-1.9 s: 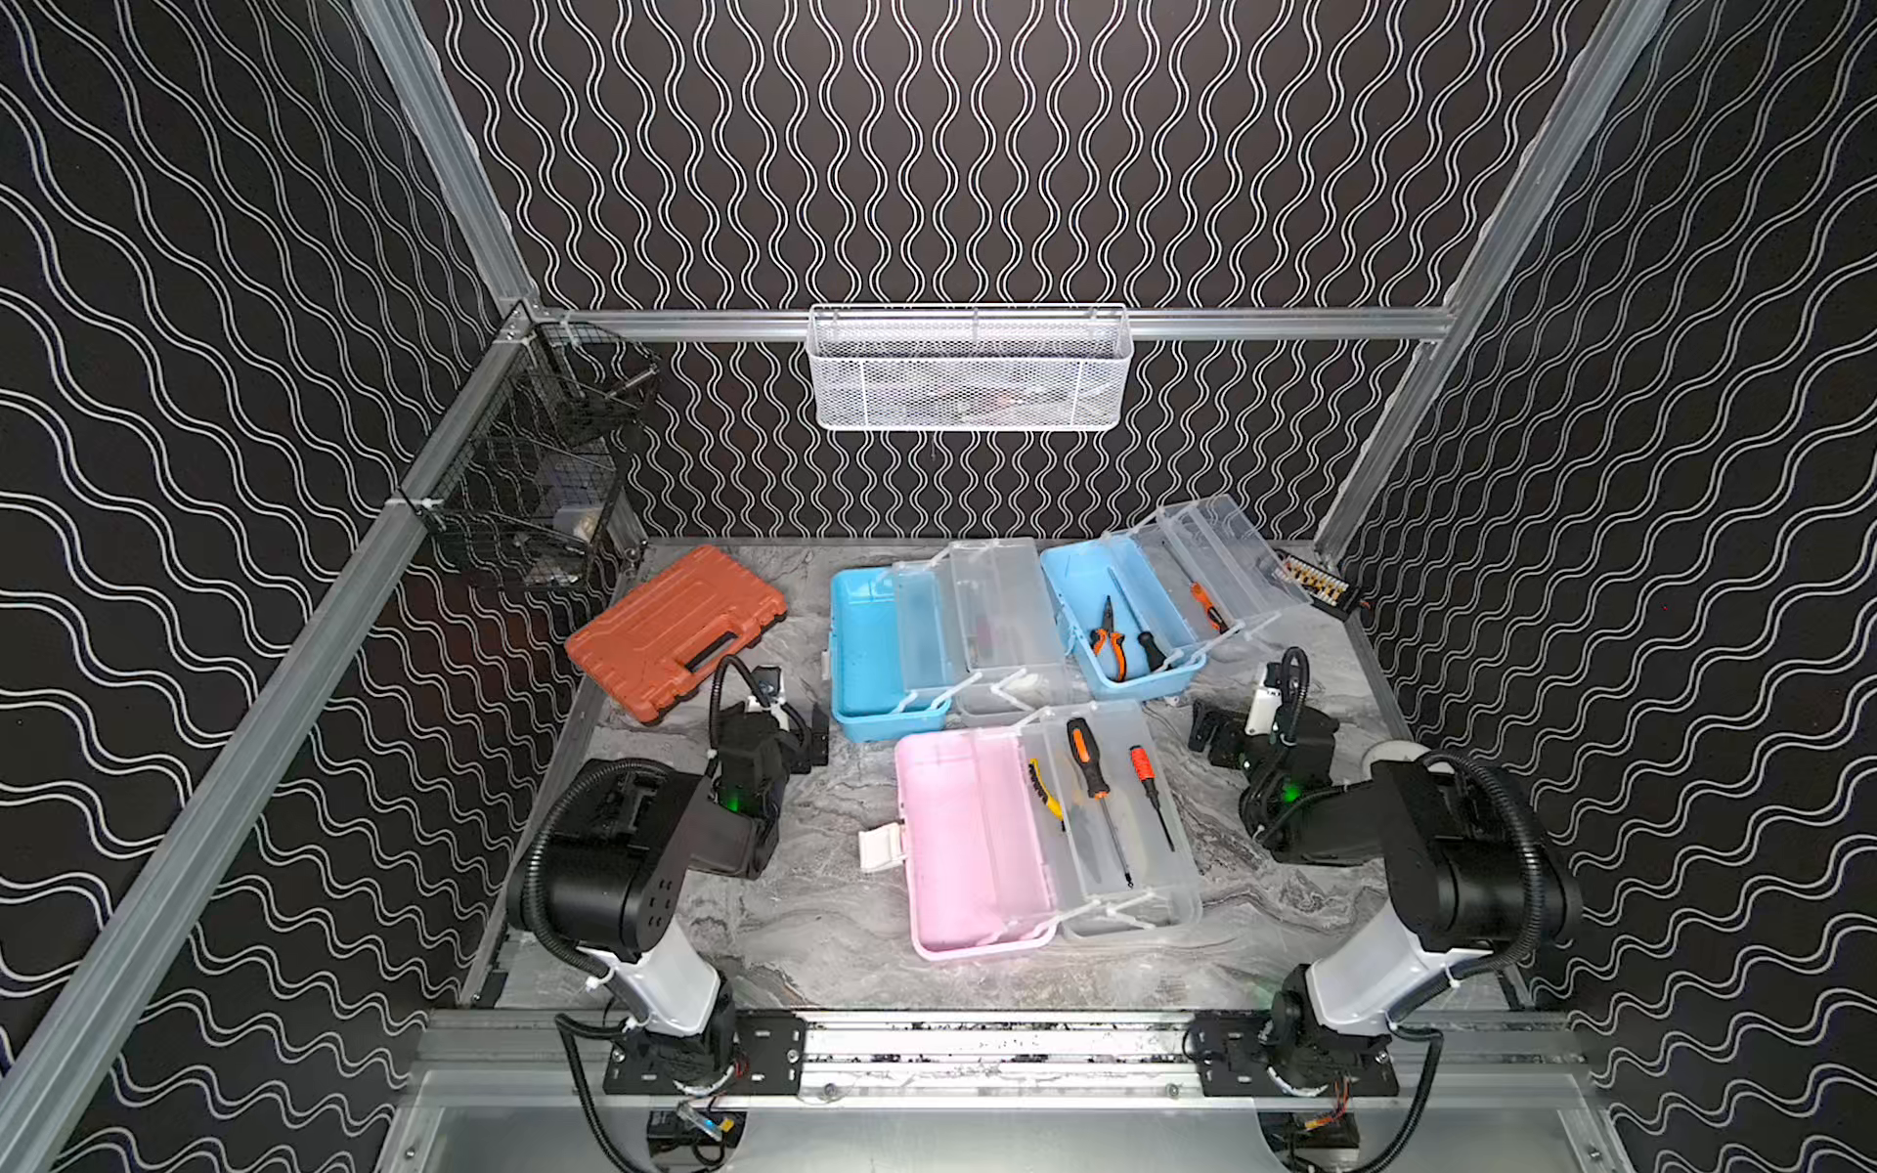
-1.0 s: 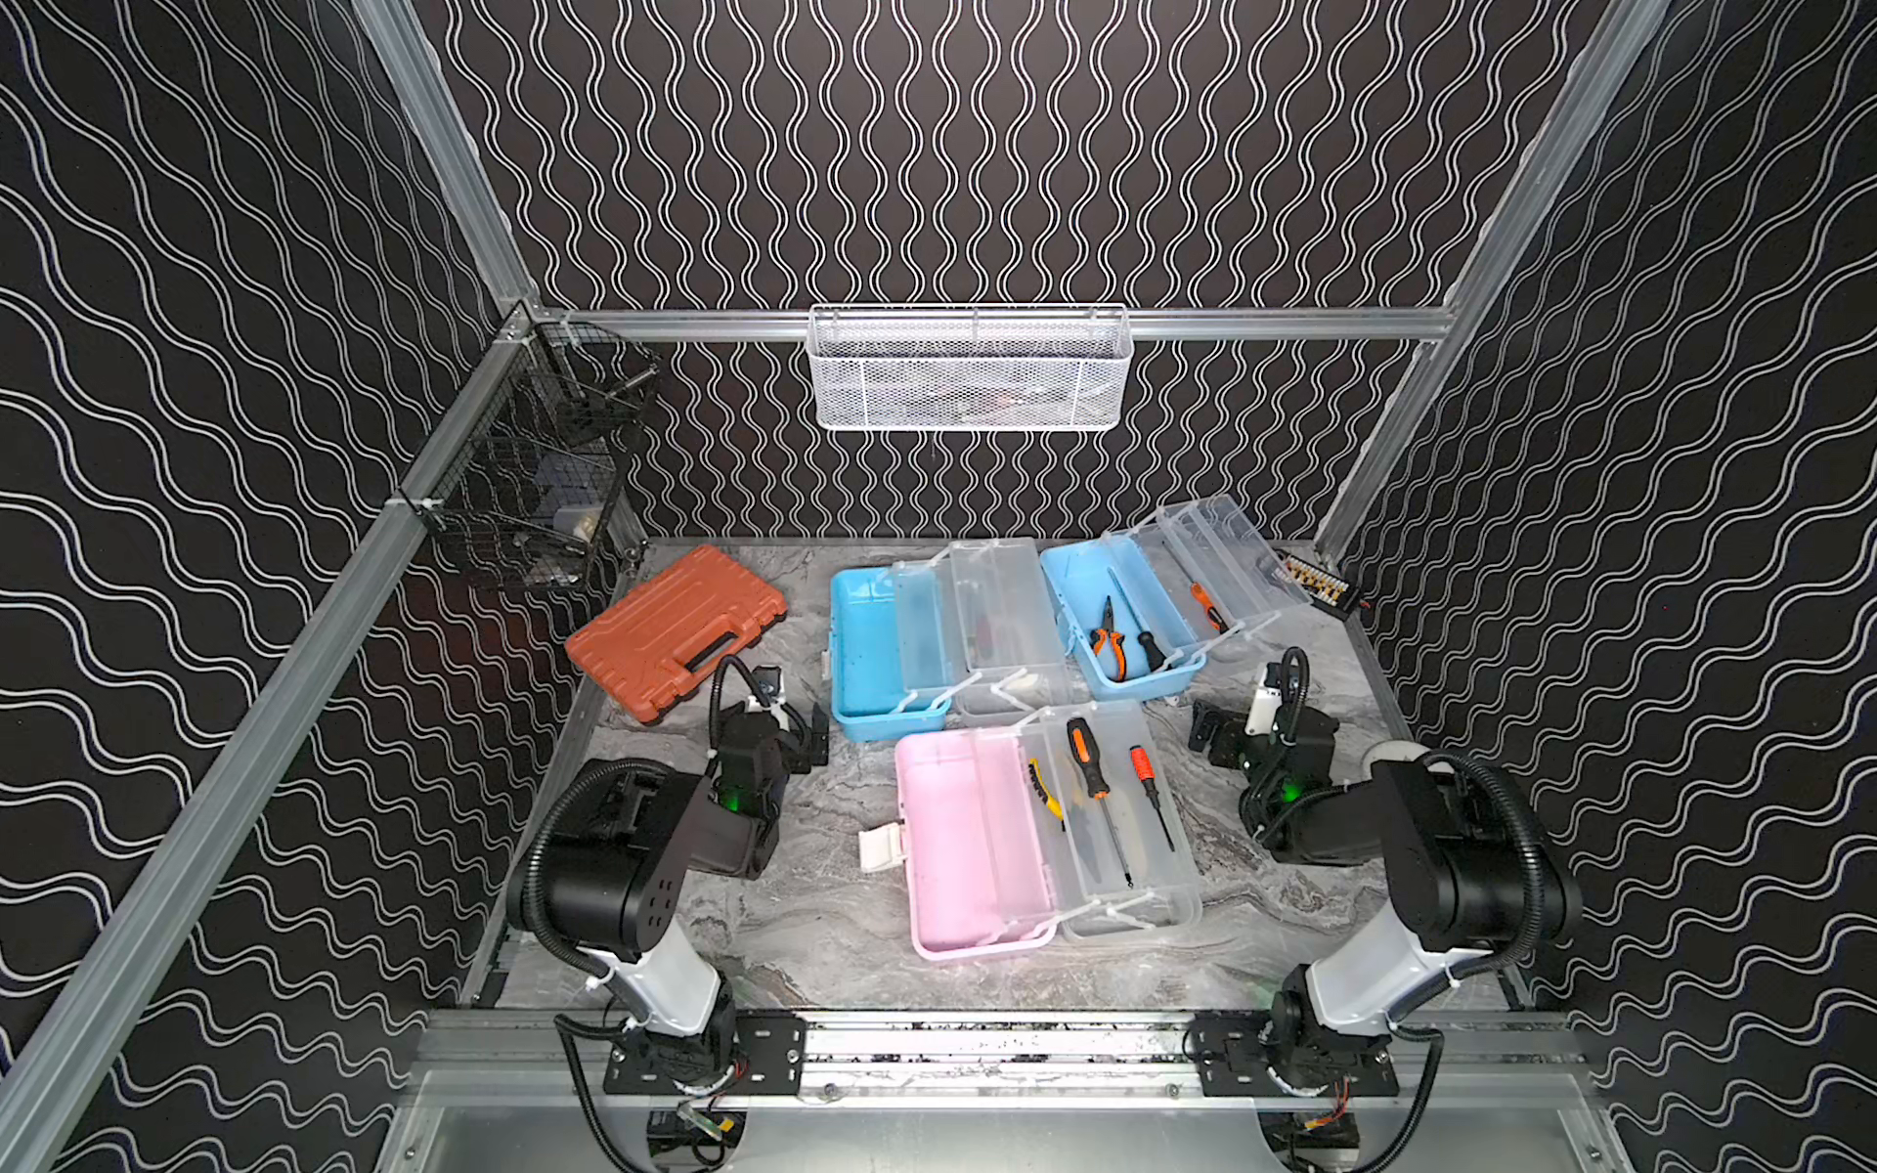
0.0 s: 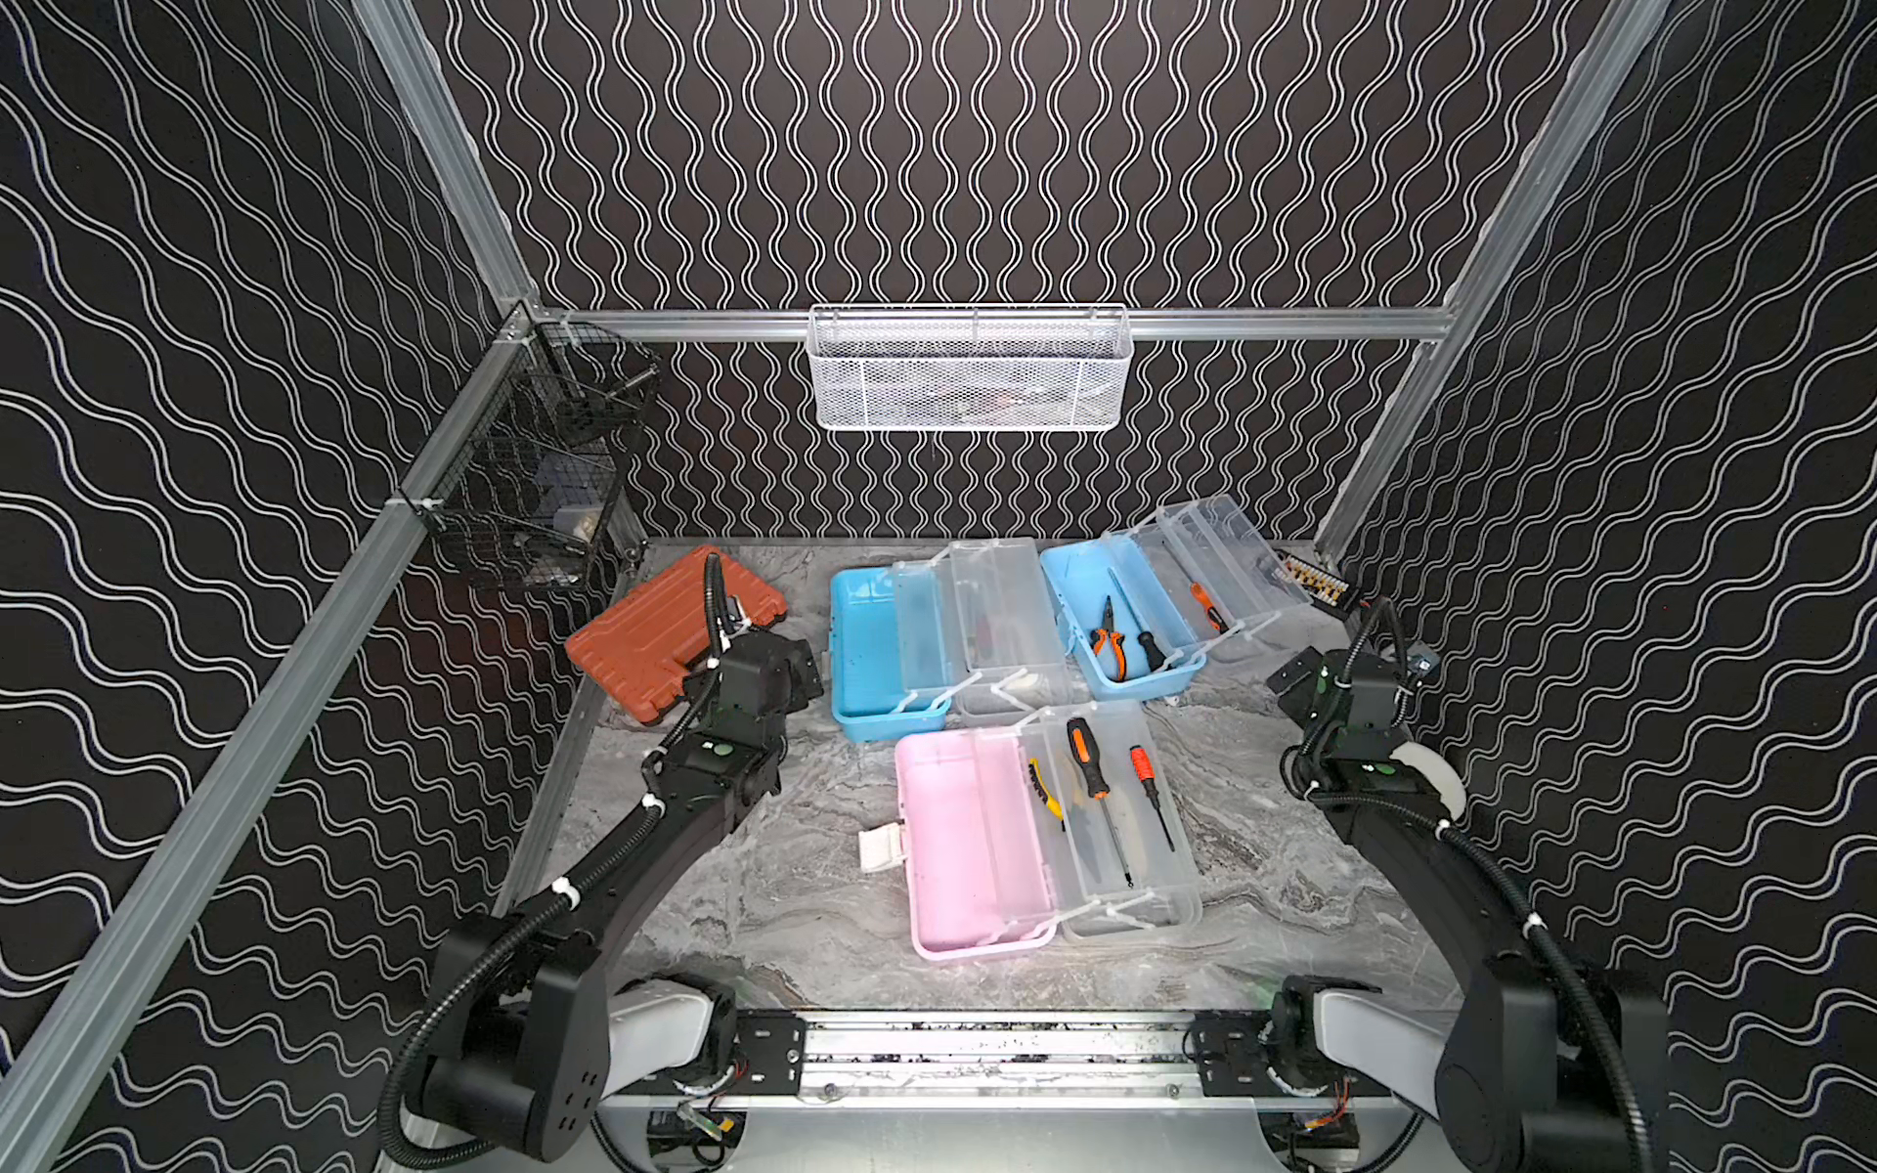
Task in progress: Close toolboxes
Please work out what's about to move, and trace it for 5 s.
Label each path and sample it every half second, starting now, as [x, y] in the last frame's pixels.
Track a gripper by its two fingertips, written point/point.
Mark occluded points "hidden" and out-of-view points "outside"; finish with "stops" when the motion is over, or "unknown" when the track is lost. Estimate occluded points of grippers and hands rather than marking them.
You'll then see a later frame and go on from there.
pink toolbox with clear lid: [1041, 833] [1041, 833] [1041, 833] [1029, 833] [1030, 828] [1031, 823] [1026, 821] [1019, 823] [1005, 824] [985, 837] [977, 844]
black and orange screwdriver: [1094, 777] [1094, 777] [1094, 777] [1075, 782] [1045, 785] [1019, 787] [1004, 792] [993, 797] [979, 803] hidden hidden
small red screwdriver: [1150, 786] [1150, 786] [1150, 786] [1131, 788] [1102, 789] [1078, 789] [1063, 792] [1052, 797] hidden hidden hidden
robot's left gripper: [716, 670]/[792, 646] [777, 777]/[855, 761] [785, 820]/[863, 808] [799, 830]/[875, 819] stops
robot's right gripper: [1305, 658]/[1365, 714] [1245, 720]/[1299, 768] [1199, 765]/[1240, 801] [1144, 778]/[1196, 799] [1120, 769]/[1176, 782] [1092, 771]/[1152, 775] [1078, 767]/[1142, 769] [1040, 780]/[1098, 781] [1012, 782]/[1075, 778] [979, 783]/[1044, 773] [963, 790]/[1032, 776]

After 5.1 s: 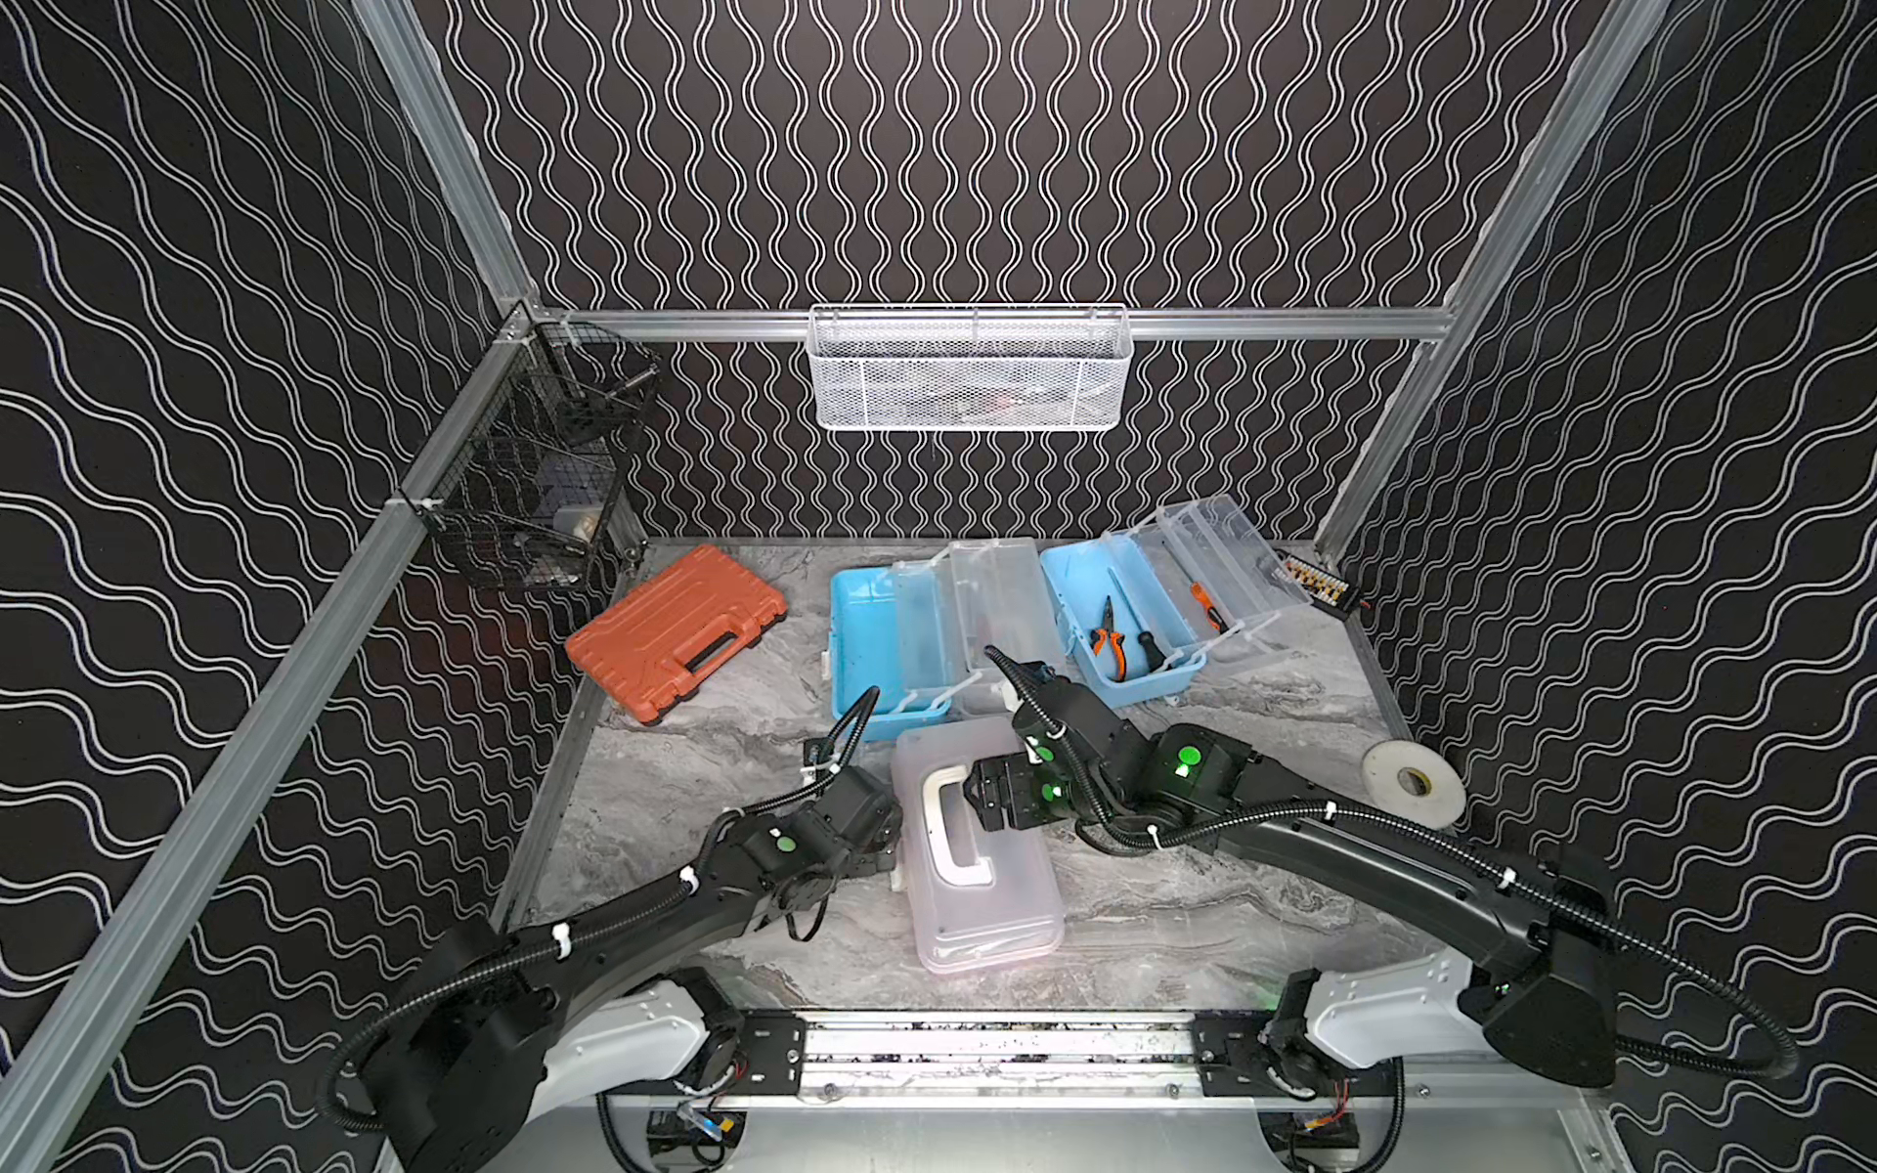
pink toolbox with clear lid: [977, 845] [977, 845] [977, 845] [985, 839] [1026, 828] [1029, 827] [1039, 821] [1062, 818] [1095, 818] stops
robot's left gripper: [802, 838]/[879, 829] [794, 837]/[871, 825] [804, 839]/[880, 828] [817, 837]/[891, 826] [814, 844]/[889, 834] [818, 836]/[892, 825] [849, 826]/[917, 825] [884, 830]/[945, 838] [921, 834]/[975, 862] [958, 842]/[1008, 880] [983, 842]/[1030, 888]
robot's right gripper: [966, 789]/[1035, 775] [978, 818]/[1055, 797] [971, 838]/[1046, 813] [976, 807]/[1051, 782] [1018, 792]/[1094, 758] [974, 847]/[1048, 797] [987, 884]/[1059, 833] [1054, 899]/[1131, 856] [1105, 897]/[1194, 876] [1070, 863]/[1152, 850] [1092, 861]/[1157, 862]

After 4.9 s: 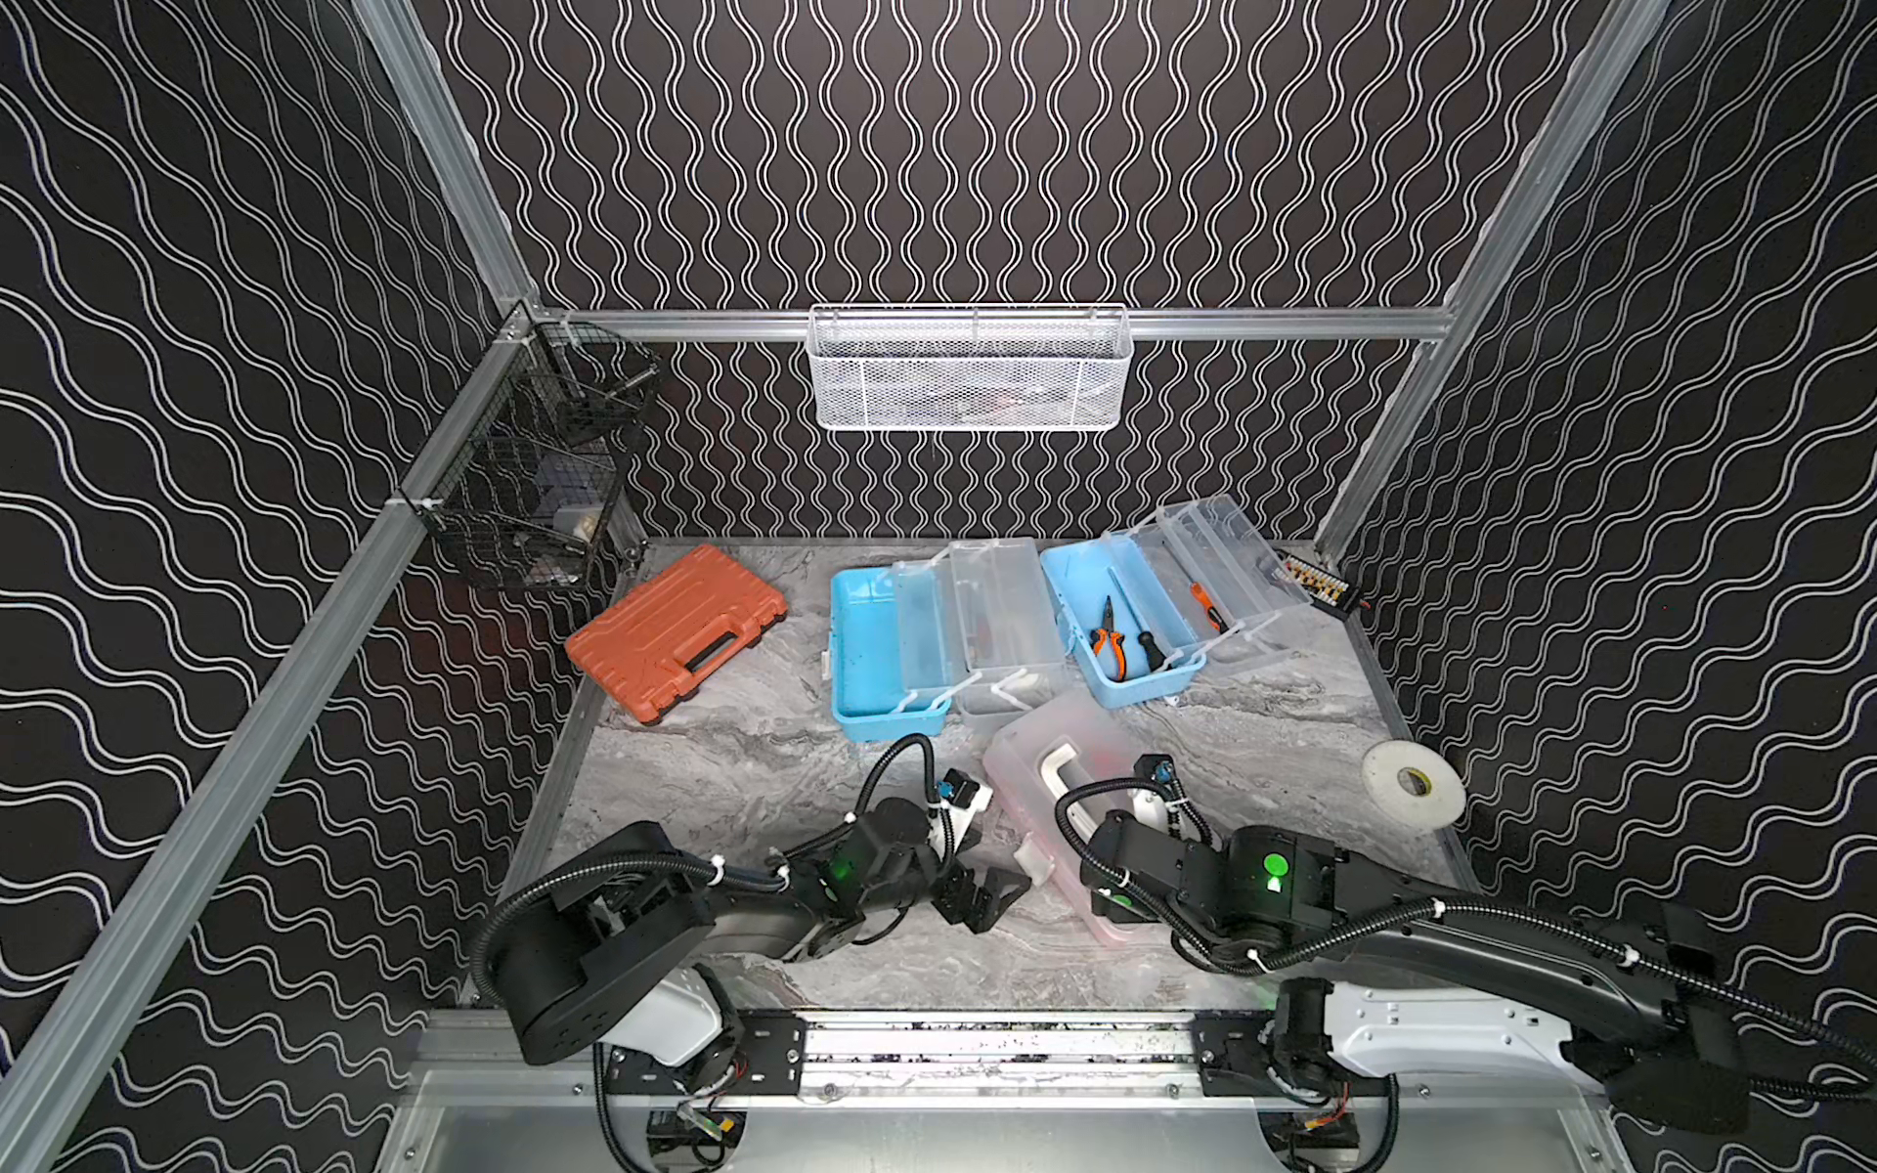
robot's left gripper: [982, 840]/[1029, 885] [997, 851]/[1041, 902] [1013, 844]/[1055, 895] [1004, 853]/[1044, 907] [1017, 851]/[1055, 906] [1028, 848]/[1062, 904] [1038, 850]/[1063, 906] [1016, 852]/[1048, 913] [1031, 845]/[1061, 907] [1039, 869]/[1058, 932] [1070, 876]/[1076, 942]
robot's right gripper: [1093, 864]/[1158, 864] [1095, 837]/[1150, 841] [1079, 836]/[1138, 838] [1061, 823]/[1119, 819] [1056, 826]/[1113, 821] stops

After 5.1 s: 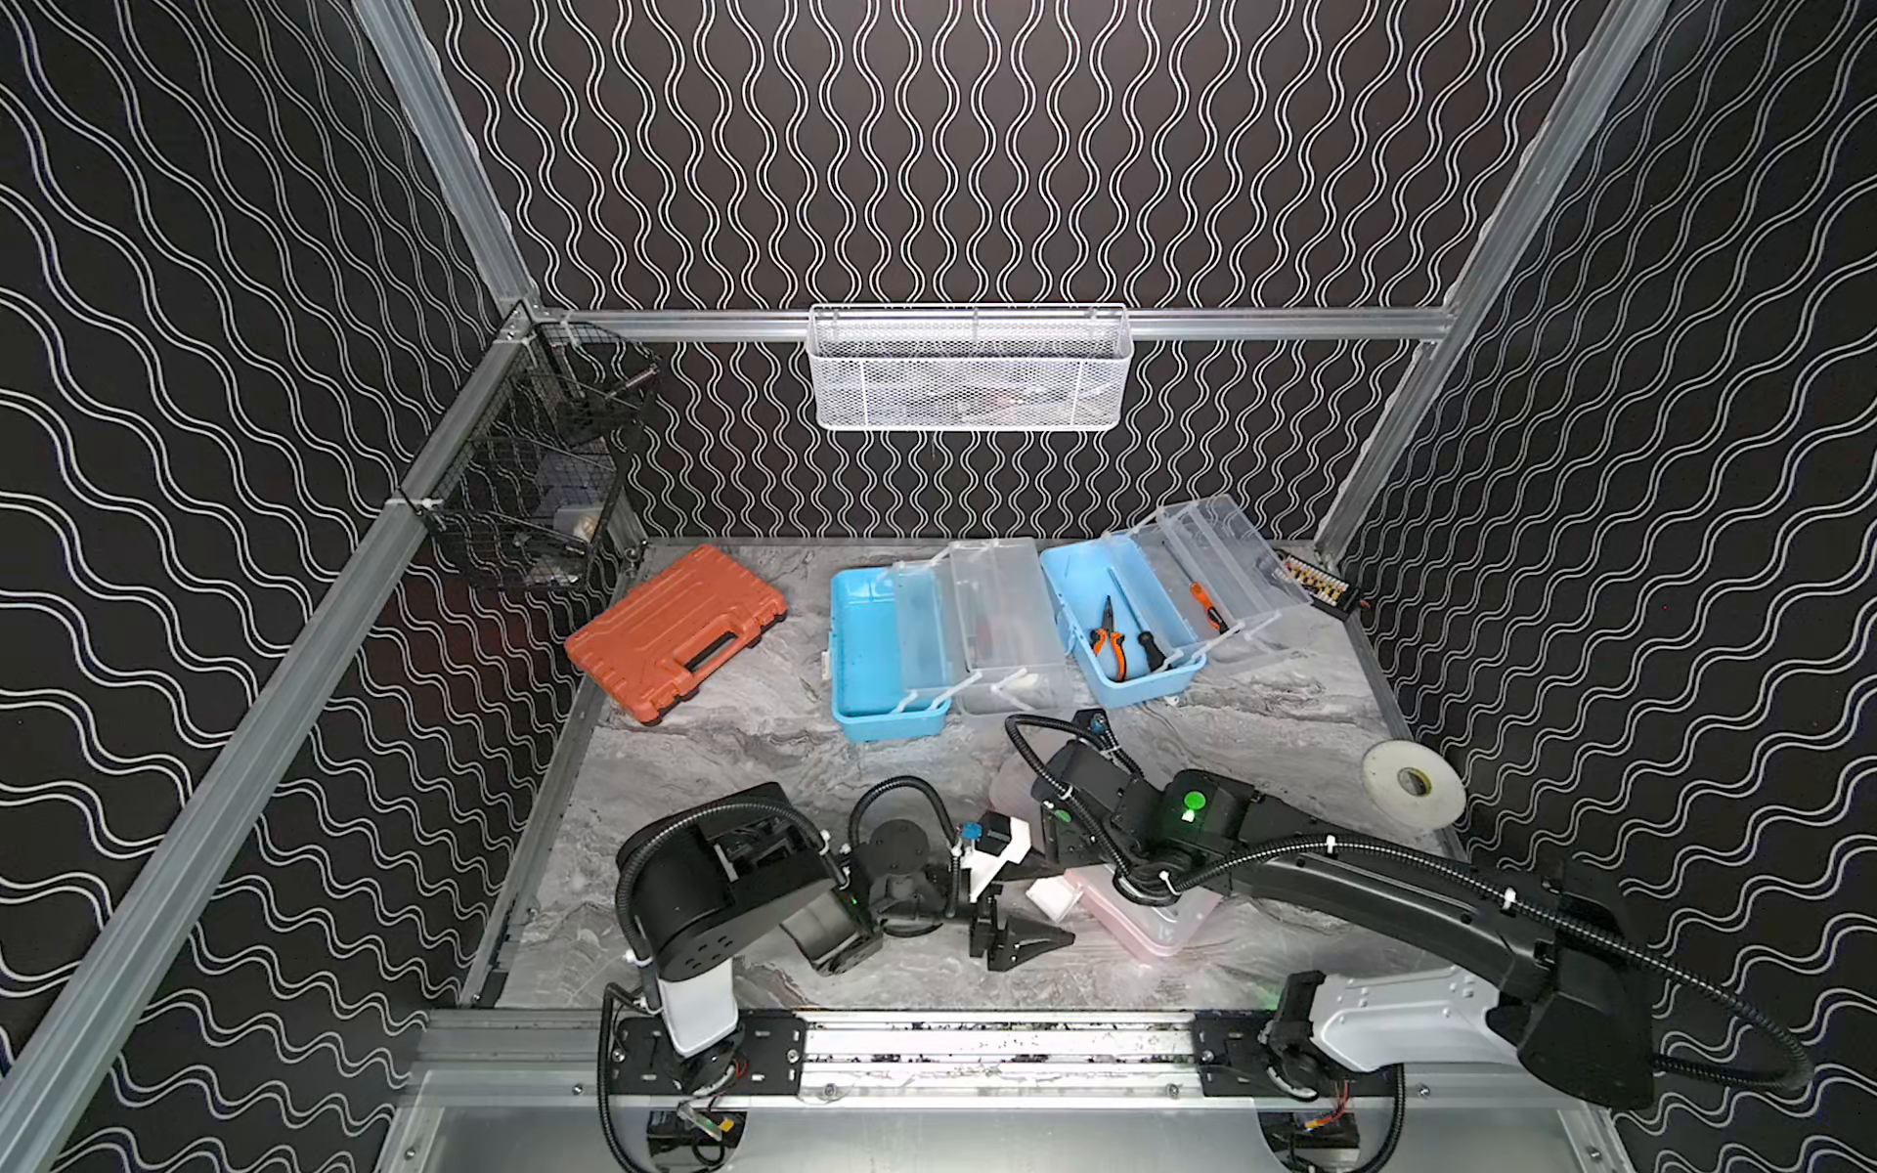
robot's left gripper: [1064, 873]/[1072, 940] [1016, 844]/[1042, 917] [1002, 867]/[1024, 942] [1034, 886]/[1052, 961] [1058, 880]/[1074, 958] [1066, 882]/[1081, 960] [1084, 870]/[1100, 949] [1056, 876]/[1072, 956] [1052, 883]/[1072, 958] [1068, 857]/[1097, 929] [1075, 847]/[1107, 915]
robot's right gripper: [1046, 822]/[1104, 816] [1050, 813]/[1118, 802] [1058, 812]/[1132, 799] [1065, 812]/[1139, 800] [1066, 815]/[1140, 803] [1075, 811]/[1150, 800] [1117, 787]/[1195, 793] [1111, 777]/[1186, 783] [1105, 772]/[1179, 777] [1097, 771]/[1170, 774] [1090, 766]/[1158, 769]

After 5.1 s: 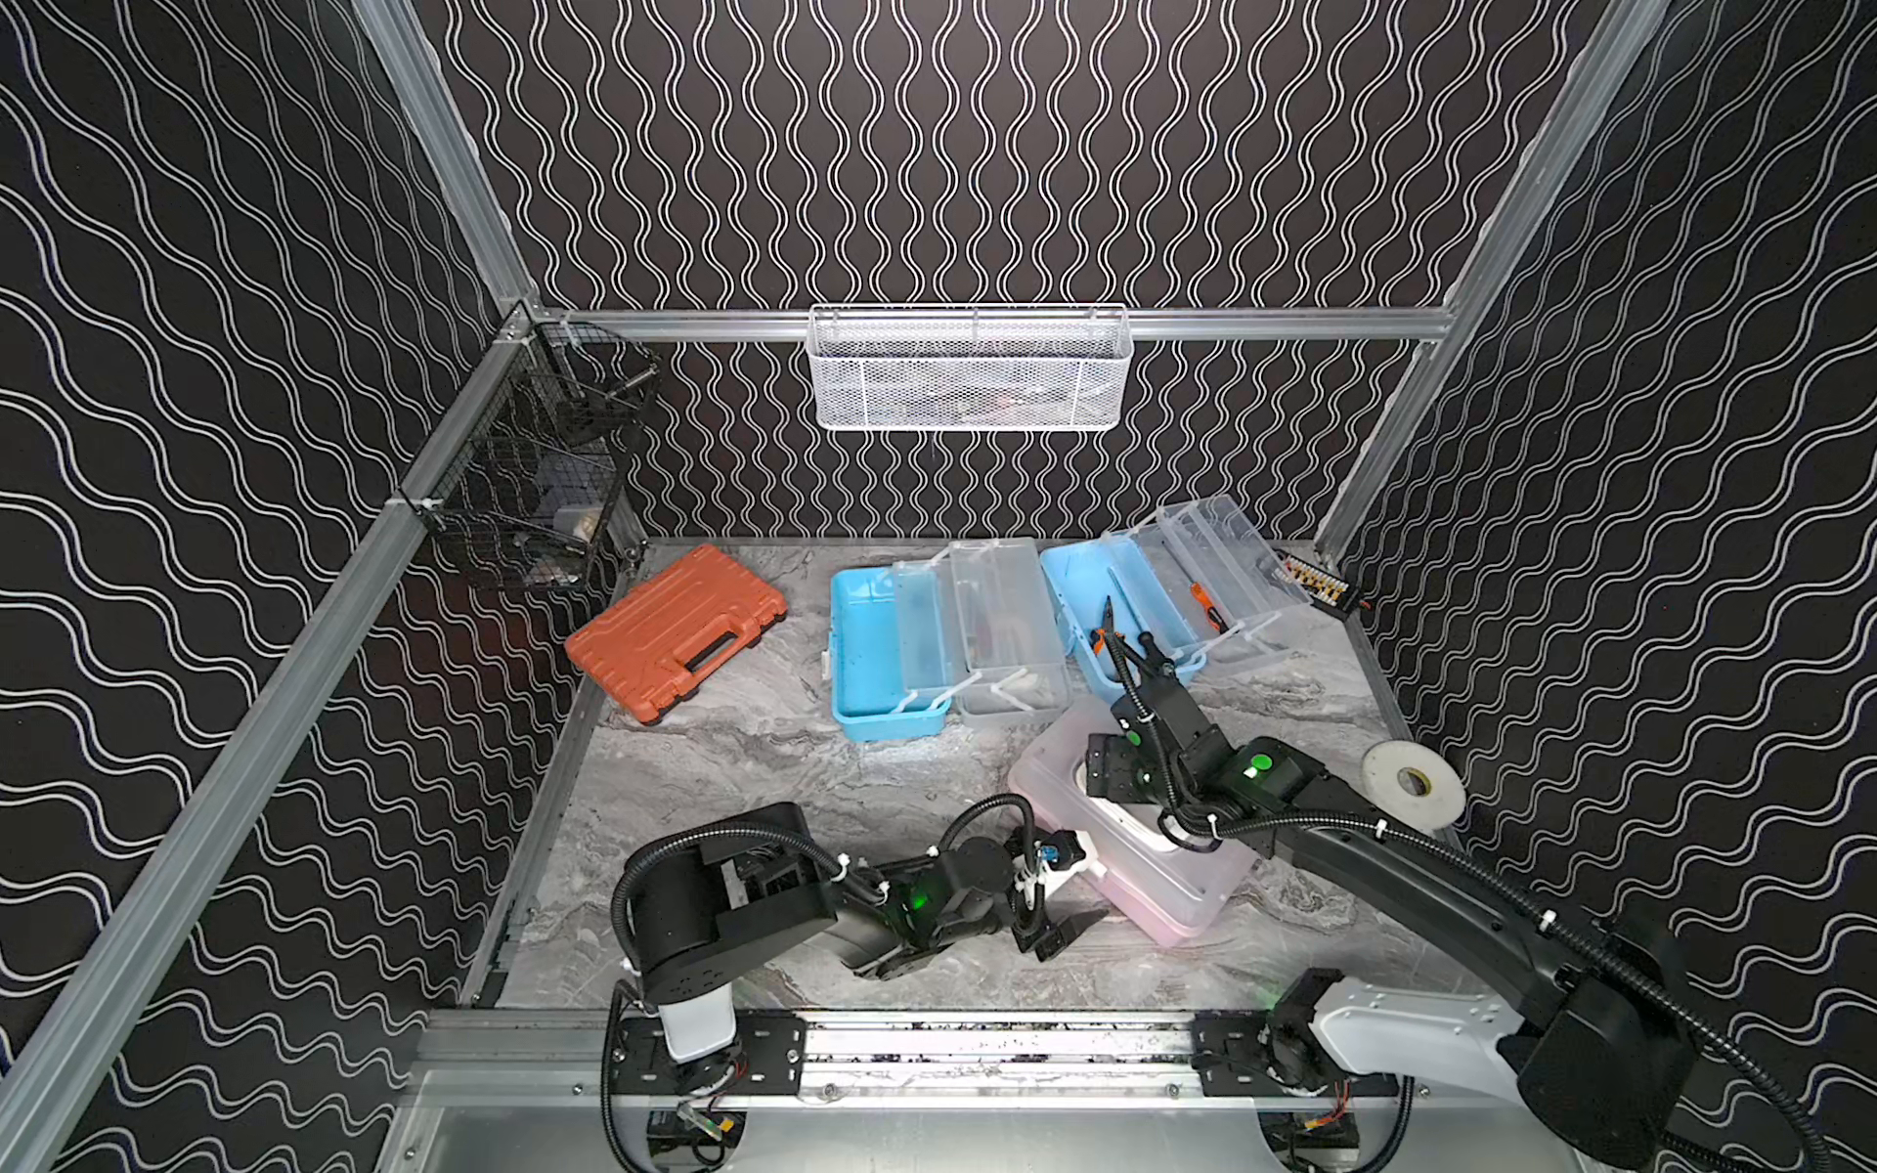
robot's left gripper: [1074, 848]/[1106, 915] [1063, 848]/[1094, 904] [1054, 843]/[1077, 879] [1054, 843]/[1071, 866] [1050, 841]/[1062, 855] [1053, 847]/[1066, 860] [1036, 832]/[1051, 846] [1029, 858]/[1052, 886] [1044, 873]/[1065, 903] [1075, 871]/[1090, 893] [1086, 878]/[1096, 894]
robot's right gripper: [1088, 765]/[1156, 768] [1080, 762]/[1147, 765] [1077, 760]/[1142, 763] [1068, 755]/[1132, 756] [1055, 750]/[1118, 754] [1064, 760]/[1134, 768] [1089, 771]/[1163, 778] [1111, 777]/[1184, 783] [1133, 812]/[1136, 812] [1109, 805]/[1111, 806] [1095, 801]/[1097, 801]

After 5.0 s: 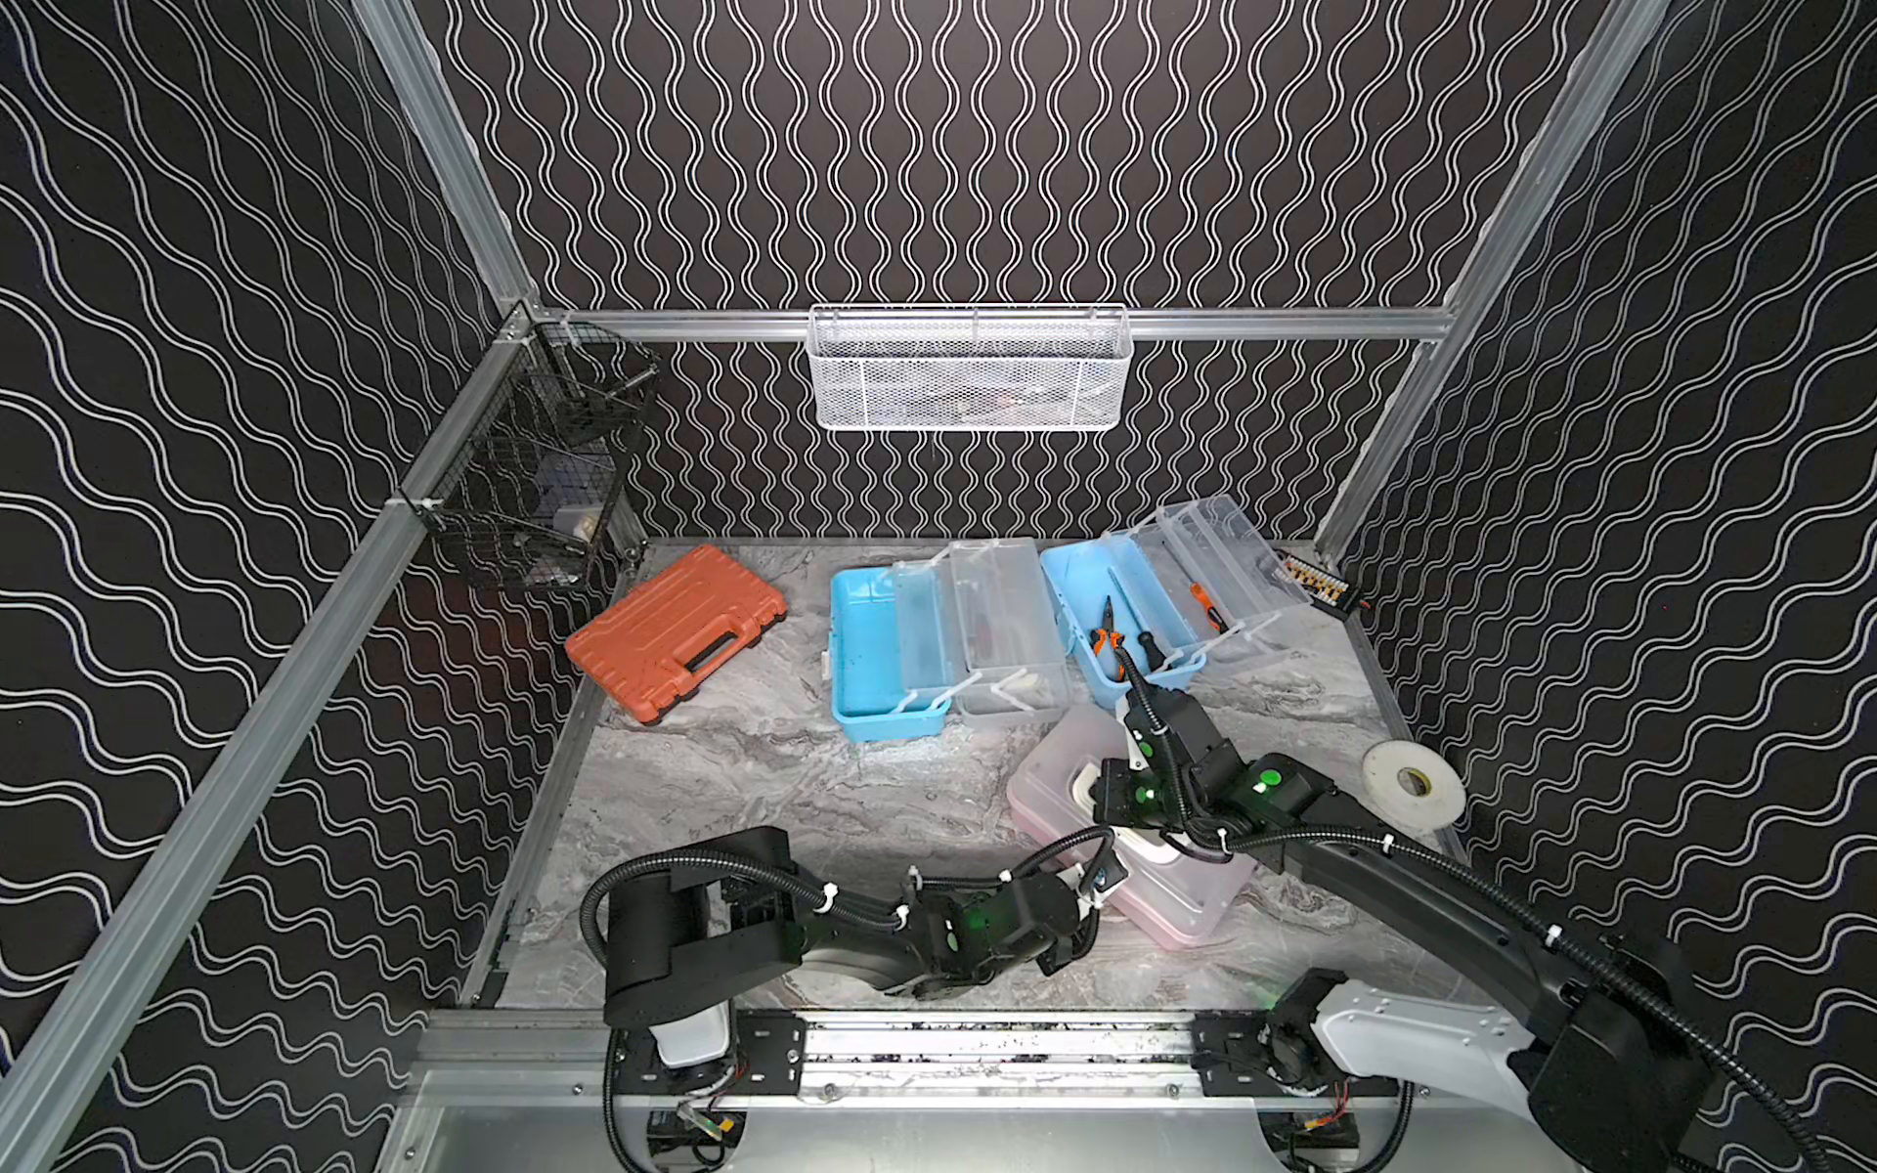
pink toolbox with clear lid: [1135, 824] [1135, 809] [1129, 804] [1127, 802] [1126, 805] [1133, 815] [1153, 822] [1203, 836] [1244, 847] stops
robot's left gripper: [1086, 879]/[1096, 895] [1104, 843]/[1113, 856] [1097, 835]/[1106, 848] [1038, 809]/[1074, 851] [930, 775]/[1004, 824] [832, 743]/[914, 761] [815, 752]/[896, 766] [823, 748]/[903, 760] [824, 744]/[903, 755] [788, 709]/[862, 701] [793, 690]/[863, 679]
robot's right gripper: [1096, 801]/[1098, 802] [1093, 791]/[1095, 791] [1090, 786]/[1092, 787] [1090, 784]/[1109, 787] [1062, 767]/[1121, 762] [967, 743]/[1024, 726] [986, 756]/[1039, 731] [1064, 764]/[1121, 745] [1072, 722]/[1134, 709] [1022, 664]/[1083, 664] [1006, 737]/[1063, 729]

